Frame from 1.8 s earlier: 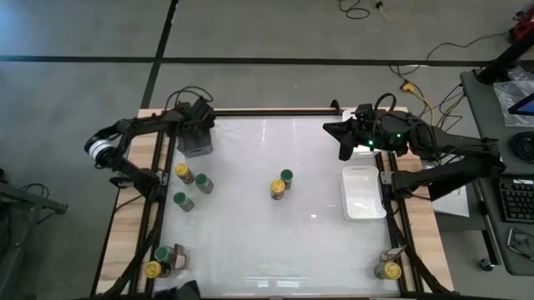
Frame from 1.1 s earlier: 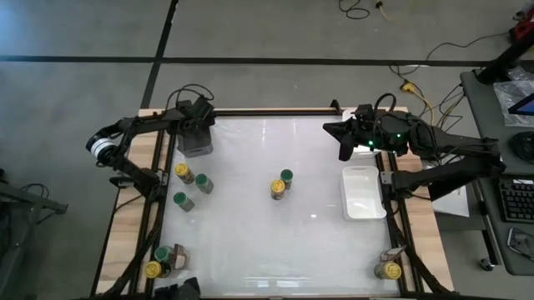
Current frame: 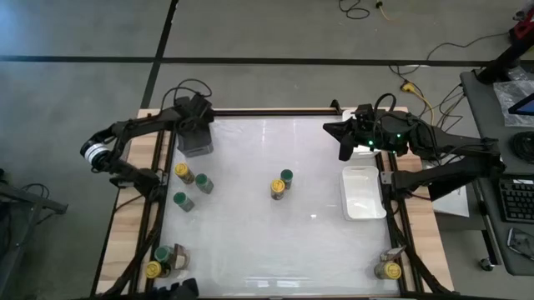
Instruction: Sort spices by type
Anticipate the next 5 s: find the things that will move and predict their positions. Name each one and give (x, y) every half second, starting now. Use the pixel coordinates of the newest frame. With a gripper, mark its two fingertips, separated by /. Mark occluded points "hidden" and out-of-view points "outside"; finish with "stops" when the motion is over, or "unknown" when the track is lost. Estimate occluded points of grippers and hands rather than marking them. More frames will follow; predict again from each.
robot's left gripper: (186, 116)/(193, 114) (183, 110)/(190, 109) (199, 104)/(205, 103) (227, 156)/(231, 159) (206, 212)/(215, 218) (186, 231)/(200, 239) (180, 235)/(195, 242) (179, 246)/(194, 251) (179, 254)/(194, 261) (178, 257)/(189, 264) (175, 256)/(187, 264)
robot's right gripper: (323, 126)/(323, 125) (323, 125)/(323, 125) (323, 125)/(323, 125) (321, 125)/(322, 124) (309, 145)/(311, 133) (298, 180)/(298, 164) (304, 215)/(299, 196) (313, 211)/(308, 191) stops

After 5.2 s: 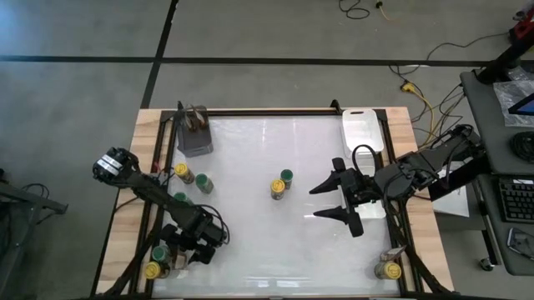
small brown spice packet: (179, 257) (179, 257) (179, 258) (177, 252) (178, 226) (183, 168) (182, 141) (185, 136) (188, 137) stops
robot's left gripper: (174, 257)/(187, 264) (173, 256)/(186, 263) (177, 257)/(184, 261) (184, 257)/(185, 257) (192, 213)/(193, 214) (189, 156)/(191, 156) (183, 138)/(184, 138) (185, 136)/(187, 136) (189, 137)/(190, 137) stops
robot's right gripper: (315, 212)/(311, 193) (315, 212)/(311, 194) (315, 212)/(311, 194) (315, 212)/(311, 194) (313, 206)/(311, 187) (331, 172)/(332, 153) (329, 158)/(333, 139) (333, 139)/(339, 121) (329, 131)/(336, 115) stops

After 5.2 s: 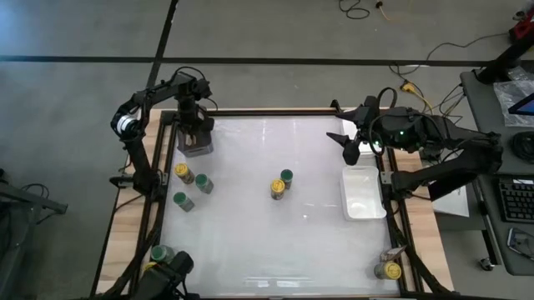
robot's left gripper: (190, 139)/(191, 139) (190, 139)/(191, 139) (188, 139)/(192, 140) (186, 139)/(190, 140) (188, 132)/(193, 132) (186, 130)/(191, 130) (185, 126)/(189, 126) (186, 128)/(187, 128) (186, 127)/(188, 127) (184, 121)/(191, 122) (216, 116)/(224, 119)

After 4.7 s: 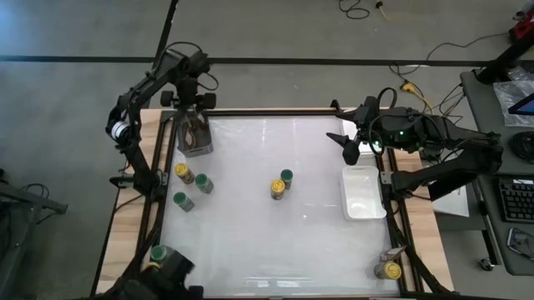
robot's left gripper: (189, 115)/(198, 115) (246, 128)/(252, 134) (269, 151)/(274, 159) (281, 185)/(285, 195) (278, 196)/(281, 207) stops
robot's right gripper: (327, 133)/(334, 116) (326, 143)/(333, 127) (346, 187)/(352, 174) (367, 231)/(378, 219) (384, 255)/(387, 238) (389, 259)/(388, 242) (385, 266)/(386, 248) (385, 265)/(386, 248) (386, 265)/(387, 250) (390, 263)/(391, 249) (389, 260)/(390, 252)

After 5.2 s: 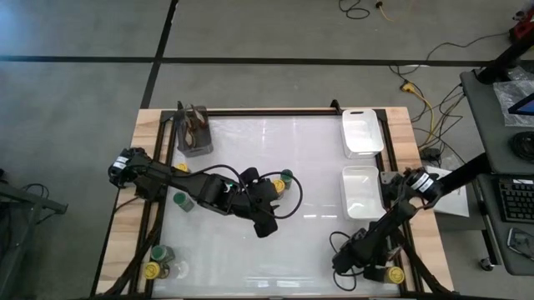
small reddish-brown spice packet: (389, 254) (361, 253) (335, 244) (317, 238) (316, 238) (314, 238) hidden hidden hidden (313, 241) (313, 241)
robot's left gripper: (274, 195)/(278, 205) (270, 200)/(274, 211) (243, 189)/(247, 200) (240, 185)/(244, 195) (241, 185)/(245, 196) (233, 185)/(237, 196) (224, 205)/(228, 216) (221, 212)/(225, 223) (221, 232)/(224, 243) (219, 232)/(223, 243) (212, 237)/(216, 248)
robot's right gripper: (387, 259)/(387, 255) (355, 256)/(355, 254) (330, 248)/(330, 246) (313, 245)/(314, 241) (306, 248)/(307, 237) (292, 242)/(293, 226) (320, 253)/(318, 235) (338, 248)/(332, 233) (332, 234)/(320, 225) (321, 221)/(313, 213) (319, 216)/(317, 213)

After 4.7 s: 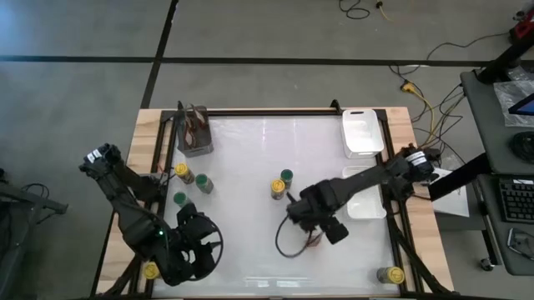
robot's left gripper: (217, 232)/(221, 242) (211, 237)/(215, 247) (211, 236)/(215, 246) (211, 235)/(215, 245) (214, 231)/(218, 241) (221, 229)/(226, 239) (235, 232)/(242, 244) (271, 233)/(284, 247) (288, 229)/(305, 237) (292, 232)/(308, 240) (305, 233)/(321, 241)
robot's right gripper: (324, 224)/(319, 217) (318, 222)/(317, 221) (318, 229)/(318, 228) (321, 238)/(321, 238) (317, 248)/(317, 248) (315, 250)/(315, 249) (323, 241)/(323, 241) (329, 226)/(329, 226) (353, 243)/(349, 237) (351, 243)/(344, 231) (347, 244)/(341, 232)

